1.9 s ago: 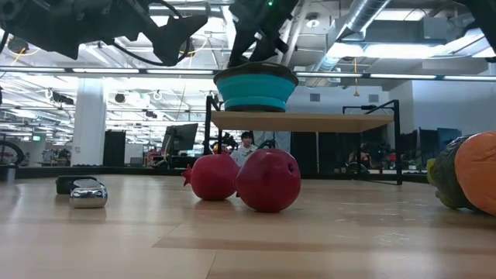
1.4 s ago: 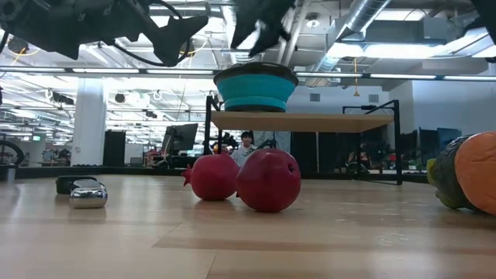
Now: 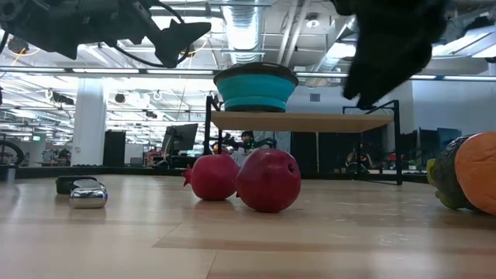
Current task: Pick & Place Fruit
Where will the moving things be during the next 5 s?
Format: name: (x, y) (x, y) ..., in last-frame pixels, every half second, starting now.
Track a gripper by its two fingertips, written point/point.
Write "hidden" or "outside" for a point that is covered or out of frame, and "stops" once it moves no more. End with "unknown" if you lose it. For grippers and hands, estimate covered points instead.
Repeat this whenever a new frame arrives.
dark purple fruit with green cap: (467, 172) (467, 172) (453, 173) (410, 170) (357, 161) (282, 41) (255, 7) (250, 6) (247, 8) (234, 5) (220, 3)
robot's left gripper: (211, 25)/outside (211, 24)/outside (212, 26)/outside (212, 26)/outside (212, 26)/outside (214, 44)/outside (216, 32)/outside (253, 32)/outside (257, 28)/outside (253, 11)/outside (237, 8)/outside
robot's right gripper: (345, 98)/(360, 108) outside outside (409, 185)/(409, 185) (356, 173)/(363, 170) (269, 37)/(285, 48) (240, 26)/(254, 22) (236, 22)/(250, 17) (238, 33)/(252, 29) (251, 64)/(270, 62) (298, 81)/(324, 102)

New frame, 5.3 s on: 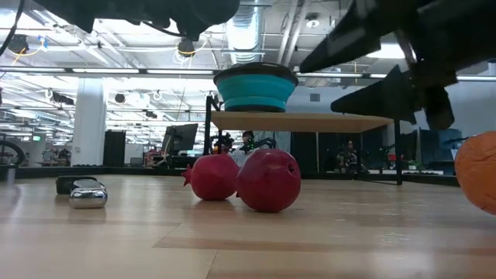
dark purple fruit with green cap: (213, 4) (214, 22) (215, 22) (219, 30) (223, 49) (226, 77) (227, 83) (227, 84) (227, 86) (227, 88) (257, 117)
robot's left gripper: (235, 9)/outside (237, 30)/(218, 14) (238, 30)/(219, 16) (239, 35)/(225, 24) (242, 73)/(236, 72) (241, 95)/(238, 100) (241, 95)/(238, 101) (241, 95)/(238, 101) (241, 95)/(237, 101) (241, 96)/(237, 101) (237, 85)/(230, 86)
robot's right gripper: (301, 72)/(329, 108) outside/(315, 2) outside outside/(244, 2) (252, 14)/(277, 38) (254, 110)/(290, 116) (260, 85)/(298, 102) (228, 62)/(262, 77) (210, 74)/(240, 88) (211, 84)/(235, 93) (240, 110)/(260, 115)

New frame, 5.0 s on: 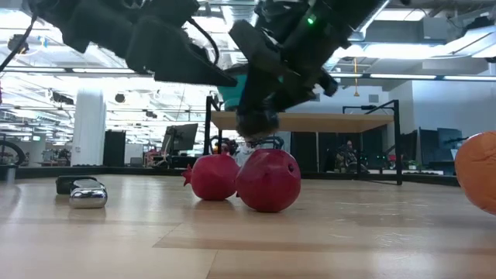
dark purple fruit with green cap: (257, 117) (300, 108) (266, 22) (262, 45) (259, 65) (258, 69) stops
robot's left gripper: (237, 85)/(230, 86) (219, 75)/(210, 70) (194, 99)/(185, 88) (194, 94)/(186, 82) (195, 93)/(187, 80) (195, 93)/(186, 80) (195, 92)/(186, 79) (195, 92)/(186, 78) (199, 84)/(190, 68) (202, 76)/(194, 58) (202, 75)/(195, 56)
robot's right gripper: (240, 110)/(260, 115) (282, 104)/(302, 108) (254, 3)/(269, 16) (256, 45)/(269, 54) (248, 60)/(262, 69) (242, 59)/(261, 71) (252, 24)/(273, 35) outside outside outside outside

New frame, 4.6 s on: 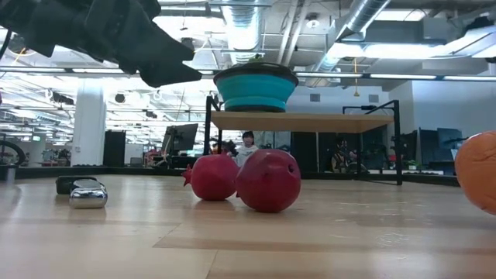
orange fruit: (493, 173) (493, 173) (494, 170) (478, 159) (324, 12) (279, 41) (268, 51) (271, 61) (273, 64) stops
robot's left gripper: (202, 76)/(194, 57) (202, 75)/(195, 56) (202, 75)/(195, 56) (202, 75)/(195, 56) (202, 74)/(195, 54) (202, 74)/(195, 54) (202, 74)/(196, 54) (202, 73)/(195, 53) (202, 73)/(195, 53) (201, 72)/(192, 50) (198, 65)/(182, 41)
robot's right gripper: outside outside outside outside (283, 9)/(300, 38) (250, 29)/(265, 41) (249, 53)/(265, 66) (248, 54)/(269, 70) (247, 47)/(269, 62) outside/(273, 1) outside

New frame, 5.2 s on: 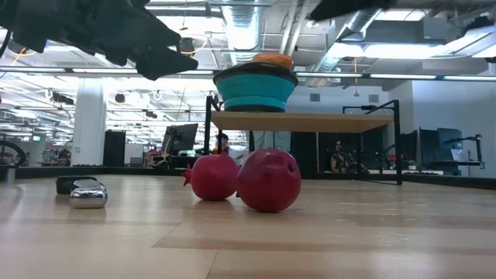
robot's left gripper: (198, 64)/(182, 42) (179, 85)/(145, 67) (165, 99)/(131, 81) (173, 128)/(137, 115) (213, 136)/(184, 129) (220, 150)/(193, 156) (226, 172)/(210, 184) (211, 139)/(200, 131) outside (219, 20)/(215, 14) (211, 109)/(186, 100)
robot's right gripper: outside/(312, 19) (294, 137)/(305, 138) (294, 136)/(305, 147) (267, 85)/(278, 112) (288, 62)/(292, 101) (294, 58)/(296, 99) (293, 57)/(296, 99) (302, 50)/(304, 97) (301, 52)/(307, 94) (312, 55)/(317, 99) (322, 42)/(326, 91)

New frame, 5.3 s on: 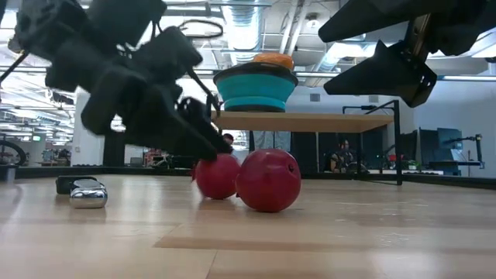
red pomegranate: (218, 176) (199, 172) (185, 160) hidden (222, 43) (224, 61) (226, 73) (229, 74) (233, 75) hidden hidden
robot's left gripper: (232, 151)/(217, 156) (229, 173)/(216, 181) (204, 156)/(189, 151) (228, 3)/outside (225, 32)/(233, 26) (230, 67)/(240, 60) (226, 55)/(236, 46) (225, 59)/(229, 56) (228, 51)/(228, 51) outside (156, 45)/(156, 45)
robot's right gripper: (320, 41)/(325, 90) (319, 41)/(326, 91) (319, 40)/(326, 92) (307, 52)/(317, 96) (297, 56)/(311, 98) (298, 56)/(311, 98) (299, 57)/(312, 99) (298, 57)/(312, 99) (300, 55)/(313, 97) (302, 66)/(299, 104) (268, 75)/(283, 114)

